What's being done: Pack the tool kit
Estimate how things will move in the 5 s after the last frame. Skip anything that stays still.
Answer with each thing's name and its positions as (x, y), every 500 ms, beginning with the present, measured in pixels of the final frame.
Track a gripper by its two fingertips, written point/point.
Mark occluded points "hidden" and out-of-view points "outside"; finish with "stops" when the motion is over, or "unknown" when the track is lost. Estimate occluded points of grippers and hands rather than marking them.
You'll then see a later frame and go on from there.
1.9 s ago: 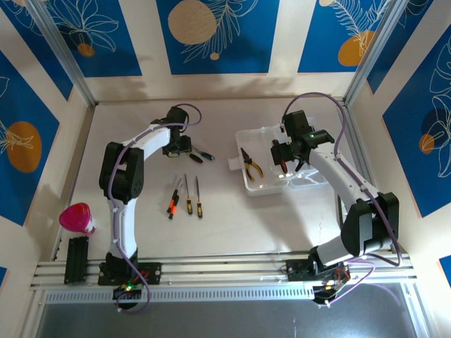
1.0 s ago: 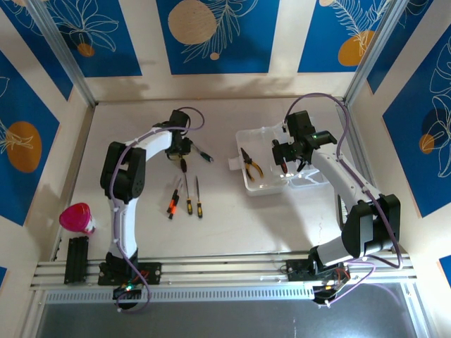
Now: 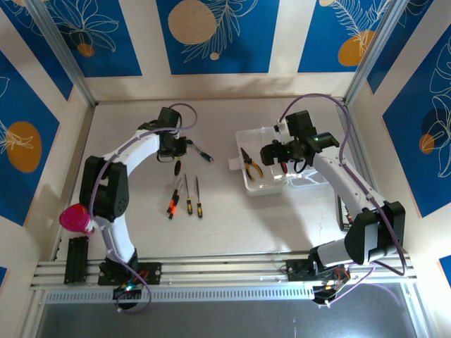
red and black ratchet wrench: (180, 159) (198, 144) (204, 144) (210, 144) (238, 145) (280, 148) (280, 150) (279, 153) (278, 155) stops
robot's left gripper: (179, 152)/(180, 152) (201, 135)/(202, 135) (214, 136)/(214, 135) (214, 134)/(215, 134) (194, 137)/(211, 136) (161, 153)/(184, 152) (160, 157)/(184, 156) (161, 157)/(185, 156) (162, 159)/(186, 158) (162, 160)/(186, 158) (160, 162)/(184, 161)
robot's right gripper: (267, 157)/(291, 151) (218, 156)/(237, 151) (200, 155)/(214, 152) (203, 152)/(207, 152) (222, 153)/(224, 153) (279, 158)/(282, 158) (280, 161)/(282, 160) (278, 162)/(281, 161) (281, 160)/(284, 160) (277, 159)/(286, 156) (255, 155)/(279, 147)

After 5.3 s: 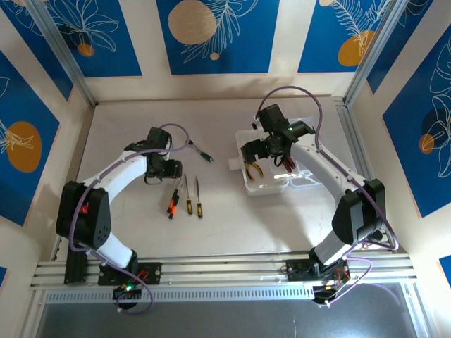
orange and black screwdriver: (174, 196) (174, 196) (171, 195) (177, 180) (189, 156) (212, 145) (222, 145) (227, 146) (246, 148) (274, 151) (297, 154)
robot's left gripper: (161, 173)/(177, 173) (166, 188)/(176, 188) (171, 191)/(177, 191) (172, 191)/(173, 191) (184, 160)/(184, 160) (215, 138)/(215, 138) (222, 141)/(222, 141) (228, 142)/(228, 142) (213, 142)/(229, 141) (169, 153)/(192, 154) (165, 166)/(189, 168)
robot's right gripper: (251, 155)/(274, 148) (250, 158)/(273, 151) (249, 158)/(272, 151) (250, 160)/(273, 153) (241, 161)/(262, 154) (220, 165)/(233, 159) (218, 164)/(226, 158) (220, 161)/(223, 160) (245, 150)/(246, 150) (301, 154)/(303, 154) (302, 158)/(308, 157)

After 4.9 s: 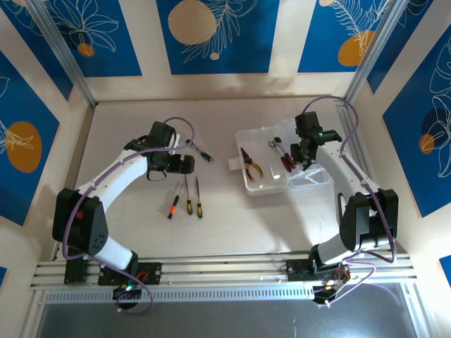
yellow and black screwdriver: (188, 194) (188, 194) (188, 194) (188, 194) (188, 194) (191, 190) (197, 181) (212, 156) (230, 137) (233, 135) (266, 142)
robot's left gripper: (165, 165)/(189, 167) (170, 179)/(190, 181) (183, 194)/(192, 195) (186, 199)/(194, 200) (188, 199)/(190, 199) (190, 197)/(191, 197) (194, 186)/(195, 186) (214, 161)/(214, 161) (230, 142)/(230, 142) (234, 141)/(234, 141) (215, 144)/(231, 146)
robot's right gripper: (302, 158)/(307, 157) (299, 157)/(316, 155) (284, 153)/(311, 148) (282, 154)/(309, 149) (281, 153)/(308, 149) (281, 154)/(308, 149) (278, 155)/(304, 150) (252, 155)/(275, 150) (228, 158)/(244, 152) (227, 155)/(232, 153) (242, 153)/(243, 152)

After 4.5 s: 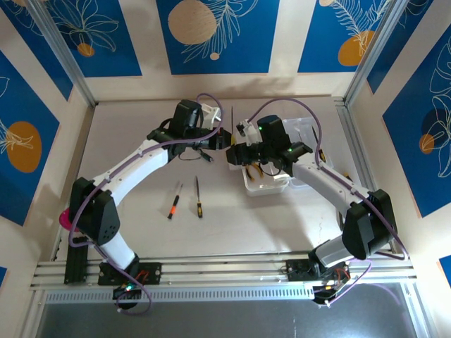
yellow and black screwdriver: (233, 135) (266, 142) (299, 148) (305, 149) stops
green and black ratchet wrench: (200, 151) (200, 151) (200, 151) (200, 151) (200, 151) (200, 151) (200, 151) (200, 151) (198, 153) (195, 157) (192, 160)
robot's left gripper: (234, 141)/(234, 141) (216, 143)/(231, 146) (175, 158)/(199, 161) (173, 165)/(196, 168) (172, 165)/(196, 169) (165, 175)/(186, 179) (171, 178)/(188, 181) (186, 151)/(204, 153) (189, 148)/(203, 150) (192, 150)/(197, 151) (192, 155)/(192, 155)
robot's right gripper: (227, 155)/(233, 153) (241, 153)/(243, 153) (310, 154)/(312, 154) (319, 157)/(321, 157) (317, 157)/(327, 156) (301, 151)/(329, 147) (283, 154)/(309, 148) (276, 155)/(302, 148) (274, 156)/(299, 148) (272, 157)/(296, 149) (270, 158)/(295, 150)

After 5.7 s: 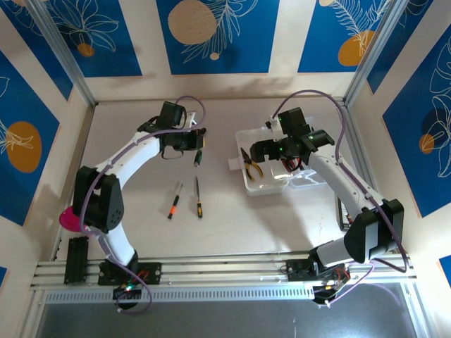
green and black ratchet wrench: (201, 147) (209, 146) (216, 144) (227, 144) (247, 150) (268, 156) (280, 160) (278, 158) (275, 152) stops
robot's left gripper: (201, 144)/(201, 144) (218, 143)/(218, 143) (223, 140)/(223, 140) (224, 139)/(224, 139) (204, 141)/(222, 140) (181, 159)/(202, 159) (180, 160)/(202, 160) (180, 161)/(202, 161) (180, 161)/(202, 161) (180, 161)/(201, 160) (176, 163)/(198, 163)
robot's right gripper: (256, 154)/(280, 150) (223, 155)/(241, 153) (215, 156)/(226, 156) (218, 154)/(219, 154) (250, 155)/(252, 155) (284, 172)/(286, 172) (283, 170)/(286, 170) (282, 170)/(285, 170) (278, 163)/(280, 162) (281, 160)/(284, 159) (272, 156)/(288, 152)

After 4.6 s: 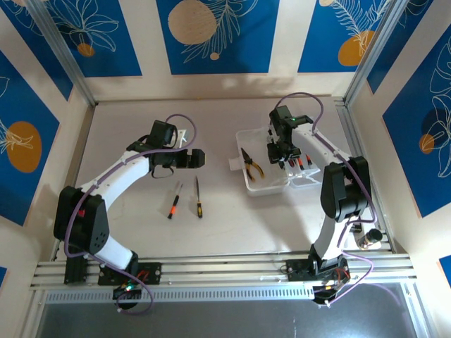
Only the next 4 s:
orange and black screwdriver: (175, 201) (175, 201) (173, 201) (171, 200) (183, 185) (203, 161) (226, 145) (252, 143) (278, 140)
robot's left gripper: (180, 161)/(201, 160) (172, 167)/(194, 167) (165, 199)/(180, 199) (169, 201)/(173, 202) (176, 199)/(177, 199) (200, 160)/(200, 160) (225, 145)/(225, 145) (230, 142)/(230, 142) (191, 151)/(212, 151)
robot's right gripper: (277, 161)/(286, 158) (267, 155)/(290, 150) (255, 155)/(279, 149) (256, 158)/(280, 152) (255, 160)/(279, 154) (244, 160)/(265, 155) (224, 159)/(237, 154) (225, 156)/(225, 156) (264, 148)/(265, 148)

